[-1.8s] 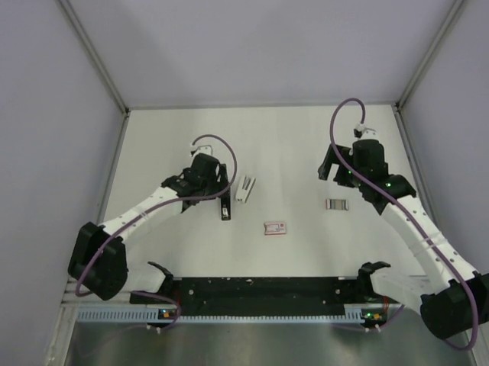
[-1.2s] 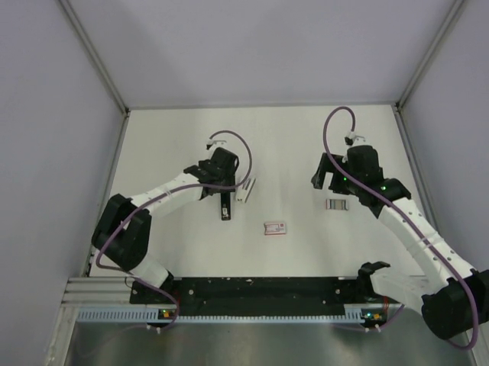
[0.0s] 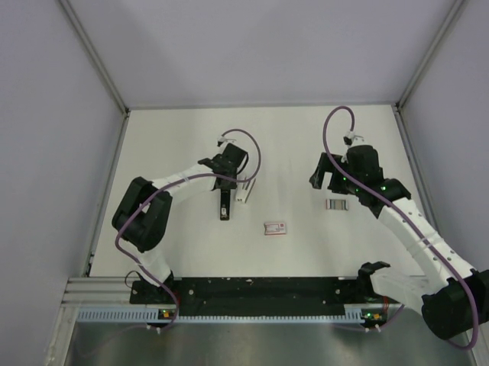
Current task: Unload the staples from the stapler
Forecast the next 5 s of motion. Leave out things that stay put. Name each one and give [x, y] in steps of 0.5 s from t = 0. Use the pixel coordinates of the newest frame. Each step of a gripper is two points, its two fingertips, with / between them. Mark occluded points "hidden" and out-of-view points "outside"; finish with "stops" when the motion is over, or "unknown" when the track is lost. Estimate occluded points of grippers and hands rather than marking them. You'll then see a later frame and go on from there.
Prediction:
black stapler: [225, 198] [223, 196] [227, 191] [244, 207] [256, 232] [258, 242] [258, 244] [258, 244] [256, 242] [254, 241] [245, 230]
robot's left gripper: [220, 183]/[228, 184] [219, 182]/[227, 183] [223, 175]/[231, 177] [245, 193]/[250, 198] [257, 214]/[259, 221] [261, 224]/[261, 231] [262, 226]/[261, 233] [262, 225]/[262, 232] [265, 224]/[265, 231] [267, 220]/[268, 227] [259, 201]/[261, 208]
robot's right gripper: [311, 180]/[336, 183] [308, 181]/[334, 184] [299, 188]/[322, 187] [281, 200]/[297, 192] [283, 213]/[290, 195] [274, 223]/[276, 206] [267, 229]/[268, 215] [266, 236]/[265, 226] [268, 233]/[268, 230] [270, 233]/[270, 230] [273, 246]/[274, 244]

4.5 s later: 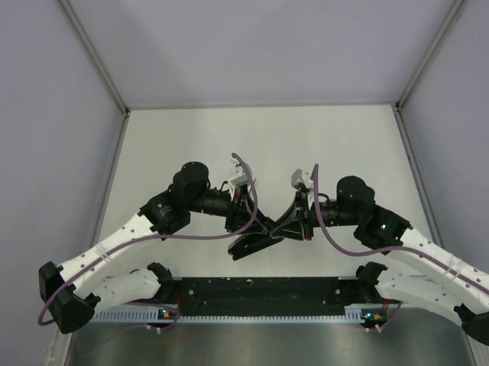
black stapler: [254, 241] [245, 230] [238, 220] [225, 211] [212, 208] [202, 209] [200, 212] [201, 216] [202, 218] [204, 201] [204, 183]
robot's left gripper: [267, 220]/[268, 227] [259, 200]/[261, 207] [243, 171]/[247, 175] [228, 158]/[234, 158] [209, 161]/[216, 160] [196, 167]/[204, 165] [193, 170]/[201, 168] [193, 171]/[201, 169] [198, 177]/[206, 176] [196, 172]/[204, 171] [187, 167]/[196, 166]
robot's right gripper: [270, 233]/[270, 230] [273, 246]/[274, 244] [267, 252]/[267, 250] [246, 250]/[247, 248] [228, 247]/[229, 247] [220, 247]/[220, 247] [214, 250]/[214, 250] [212, 252]/[212, 252] [206, 243]/[206, 243] [217, 234]/[217, 234] [229, 230]/[229, 230]

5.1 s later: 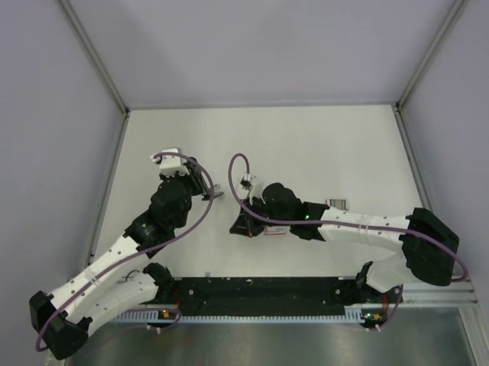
black stapler: [204, 185] [206, 188] [208, 197] [210, 203] [213, 201] [208, 187] [206, 170] stops
robot's left gripper: [189, 168]/[198, 167] [191, 173]/[199, 172] [194, 185]/[202, 184] [201, 196]/[209, 196] [207, 192]/[215, 192] [198, 175]/[206, 174] [200, 158]/[207, 157] [198, 160]/[207, 159] [199, 147]/[214, 145] [237, 167]/[251, 167] [239, 177]/[252, 177]
robot's right gripper: [230, 230]/[230, 230] [224, 229]/[224, 229] [218, 218]/[218, 218] [229, 222]/[230, 222] [248, 221]/[248, 221] [277, 209]/[277, 209] [280, 211]/[280, 211] [279, 214]/[282, 213] [276, 216]/[284, 214] stops

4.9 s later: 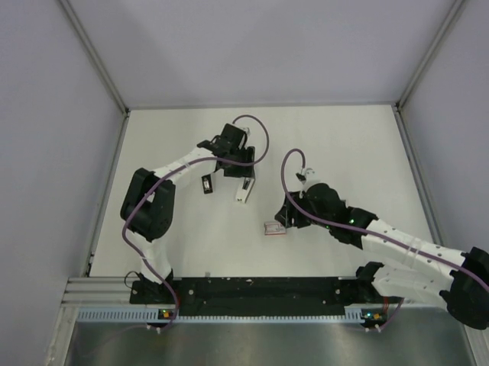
small white stapler: [244, 189] [244, 189] [246, 189] [247, 189] [249, 189] [256, 192] [261, 196] [264, 199] [267, 201] [267, 202] [266, 208]
robot's left gripper: [240, 176]/[253, 176] [225, 181]/[238, 180] [212, 196]/[223, 194] [212, 202]/[223, 200] [213, 202]/[223, 200] [217, 203]/[228, 201] [236, 200]/[248, 197] [250, 196]/[263, 194] [253, 193]/[265, 191] [257, 189]/[263, 188] [258, 192]/[264, 192]
robot's right gripper: [276, 216]/[288, 213] [255, 197]/[267, 196] [246, 189]/[259, 191] [248, 184]/[258, 186] [253, 183]/[255, 183] [259, 186]/[260, 186] [267, 187]/[267, 187] [269, 189]/[270, 189] [271, 191]/[271, 191] [270, 193]/[270, 193] [270, 197]/[276, 196]

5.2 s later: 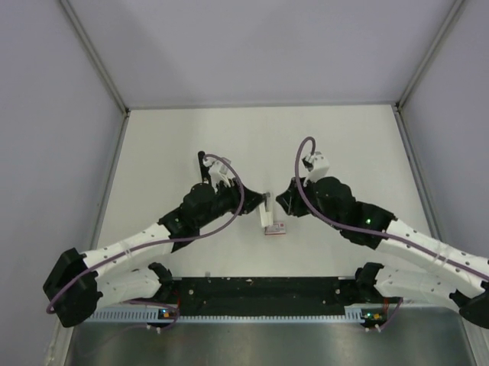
small white stapler: [266, 210] [264, 226] [264, 248] [264, 258] [264, 258] [262, 257] [261, 256] [259, 251] [258, 244] [256, 225] [255, 203]
robot's left gripper: [259, 196]/[265, 196] [263, 207]/[268, 212] [268, 233]/[270, 239] [272, 242]/[274, 249] [273, 244]/[274, 251] [274, 247]/[274, 255] [275, 243]/[276, 250] [275, 236]/[277, 243] [273, 227]/[276, 234] [270, 206]/[274, 212] [259, 174]/[265, 179]
robot's right gripper: [277, 197]/[284, 196] [285, 218]/[292, 210] [281, 241]/[285, 229] [276, 245]/[278, 232] [275, 251]/[277, 239] [275, 254]/[275, 248] [274, 254]/[274, 253] [271, 250]/[271, 249] [270, 243]/[270, 243] [269, 248]/[269, 247] [269, 268]/[269, 267]

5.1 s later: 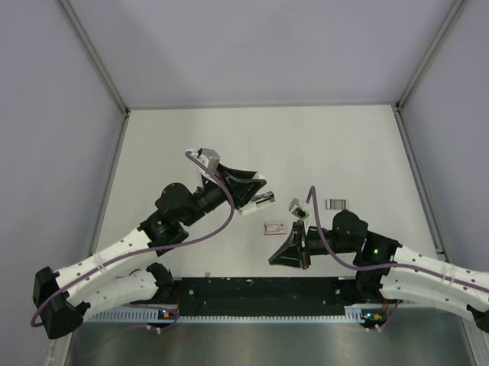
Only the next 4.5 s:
small white stapler: [254, 197] [250, 204] [245, 208] [243, 208] [242, 205] [240, 204] [238, 205] [236, 207] [234, 201] [230, 191]
robot's left gripper: [259, 174]/[265, 179] [255, 183]/[262, 187] [247, 190]/[254, 192] [244, 187]/[251, 188] [244, 184]/[251, 185] [241, 180]/[248, 180] [241, 178]/[248, 178] [240, 182]/[248, 182] [240, 182]/[248, 183] [231, 173]/[239, 174]
robot's right gripper: [269, 261]/[269, 261] [268, 216]/[269, 215] [267, 195]/[267, 195] [252, 198]/[252, 198] [250, 201]/[250, 201] [250, 206]/[250, 206] [243, 213]/[244, 213] [238, 216]/[238, 216] [238, 215]/[238, 215] [247, 210]/[247, 210]

